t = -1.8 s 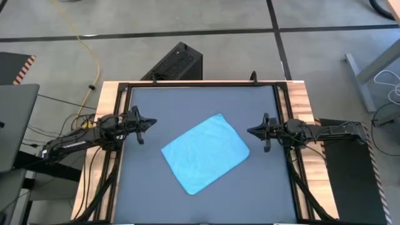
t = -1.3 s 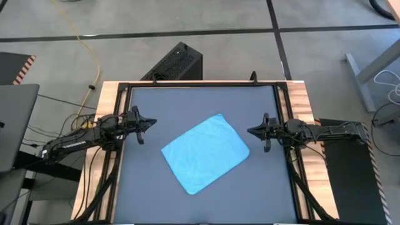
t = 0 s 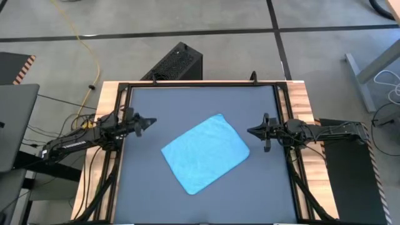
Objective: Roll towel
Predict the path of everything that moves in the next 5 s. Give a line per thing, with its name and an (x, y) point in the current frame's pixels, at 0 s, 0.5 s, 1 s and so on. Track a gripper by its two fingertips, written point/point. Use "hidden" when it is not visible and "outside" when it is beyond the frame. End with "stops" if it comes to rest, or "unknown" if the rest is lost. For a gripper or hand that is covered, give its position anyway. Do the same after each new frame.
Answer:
robot's left gripper: (157, 120)/(157, 120) (155, 123)/(155, 123) (161, 127)/(161, 127) (165, 139)/(165, 139) (164, 153)/(164, 153) (167, 166)/(167, 166) (183, 181)/(183, 181) (192, 196)/(189, 201) (192, 189)/(189, 195) (190, 192)/(190, 193) (190, 199)/(190, 199)
robot's right gripper: (247, 131)/(247, 130) (248, 126)/(248, 125) (249, 115)/(249, 115) (205, 144)/(206, 143) (192, 168)/(193, 167) (206, 174)/(206, 174) (213, 172)/(214, 172) (220, 175)/(220, 175) (220, 174)/(220, 174) (235, 162)/(235, 161) (241, 160)/(241, 158)

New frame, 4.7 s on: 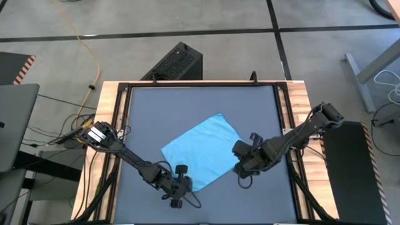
light blue towel: (205, 153) (205, 153) (205, 153) (205, 154) (206, 154) (205, 155) (204, 156) (204, 156) (203, 162) (202, 177) (197, 176)
robot's left gripper: (191, 190)/(191, 190) (187, 201)/(187, 201) (194, 193)/(194, 196) (191, 192)/(191, 198) (191, 191)/(191, 194) (188, 196)/(188, 196) (186, 196)/(186, 196) (185, 196)/(185, 196) (181, 196)/(181, 196) (162, 204)/(162, 204) (163, 187)/(163, 187)
robot's right gripper: (239, 153)/(240, 152) (241, 163)/(241, 160) (242, 166)/(242, 163) (242, 167)/(241, 165) (248, 166)/(247, 164) (249, 160)/(248, 158) (248, 164)/(243, 158) (248, 160)/(245, 157) (248, 168)/(248, 168) (247, 196)/(247, 196) (230, 175)/(230, 175)

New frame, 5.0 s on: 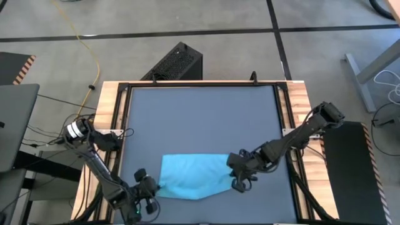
light blue towel: (197, 176) (199, 172) (199, 171) stops
robot's left gripper: (163, 187)/(163, 187) (166, 174)/(166, 174) (165, 168)/(165, 168) (168, 164)/(168, 164) (168, 160)/(168, 160) (166, 157)/(168, 159) (163, 152)/(165, 156) (171, 166)/(172, 167) (170, 161)/(170, 161) (171, 162)/(171, 162) (165, 160)/(165, 160)
robot's right gripper: (230, 175)/(230, 175) (234, 163)/(234, 163) (235, 162)/(236, 162) (234, 155)/(234, 155) (235, 154)/(236, 153) (235, 155)/(238, 152) (235, 157)/(238, 154) (225, 158)/(227, 156) (229, 165)/(229, 164) (231, 178)/(231, 178) (229, 182)/(229, 182)

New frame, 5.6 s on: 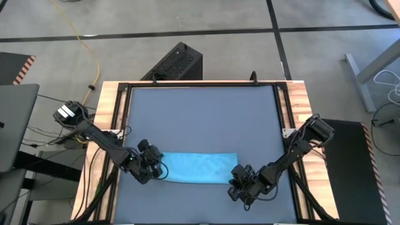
light blue towel: (199, 167) (199, 167) (199, 167) (199, 167) (199, 168) (199, 168) (196, 168) (200, 162) stops
robot's left gripper: (164, 156)/(164, 156) (172, 177)/(172, 177) (172, 195)/(172, 195) (169, 175)/(169, 175) (166, 179)/(166, 179) (164, 183)/(164, 183) (168, 199)/(168, 199) (172, 185)/(172, 185) (178, 170)/(178, 170) (173, 172)/(173, 172) (171, 178)/(171, 178)
robot's right gripper: (230, 184)/(230, 183) (230, 182)/(230, 182) (230, 181)/(230, 180) (230, 181)/(230, 180) (230, 181)/(230, 180) (231, 179)/(231, 179) (230, 164)/(230, 164) (233, 149)/(233, 149) (237, 159)/(237, 159) (239, 158)/(239, 158) (237, 145)/(237, 145)

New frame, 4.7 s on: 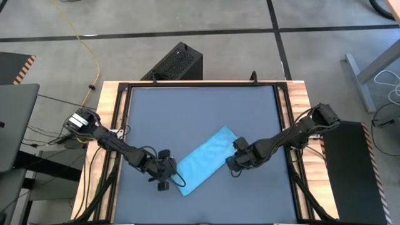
light blue towel: (204, 161) (200, 165) (199, 167) (200, 165) (200, 162) (201, 159) stops
robot's left gripper: (172, 174)/(172, 174) (170, 183)/(170, 183) (173, 192)/(173, 192) (170, 179)/(170, 179) (171, 192)/(171, 192) (174, 195)/(174, 195) (174, 183)/(174, 183) (163, 171)/(163, 171) (155, 171)/(155, 171) (160, 164)/(160, 164) (161, 163)/(161, 163)
robot's right gripper: (236, 156)/(236, 155) (235, 138)/(235, 138) (221, 127)/(222, 127) (222, 144)/(222, 144) (224, 142)/(224, 142) (216, 129)/(216, 129) (216, 148)/(216, 148) (251, 147)/(251, 146) (256, 125)/(257, 125) (259, 112)/(259, 112) (265, 110)/(265, 110)

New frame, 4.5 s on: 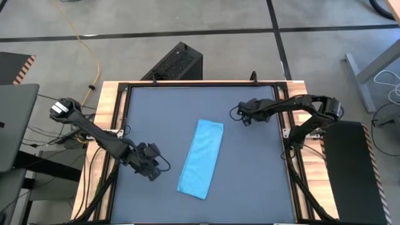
robot's left gripper: (160, 164)/(160, 164) (161, 163)/(161, 163) (161, 164)/(161, 164) (164, 167)/(164, 167) (175, 186)/(175, 186) (182, 196)/(181, 198) (183, 186)/(180, 194) (182, 187)/(179, 194) (183, 186)/(180, 194) (181, 187)/(178, 193) (178, 188)/(178, 189)
robot's right gripper: (259, 112)/(259, 112) (265, 110)/(265, 110) (268, 109)/(268, 109) (264, 109)/(264, 109) (225, 166)/(225, 166) (208, 205)/(209, 203) (207, 206)/(207, 201) (201, 205)/(201, 199) (200, 204)/(200, 198) stops

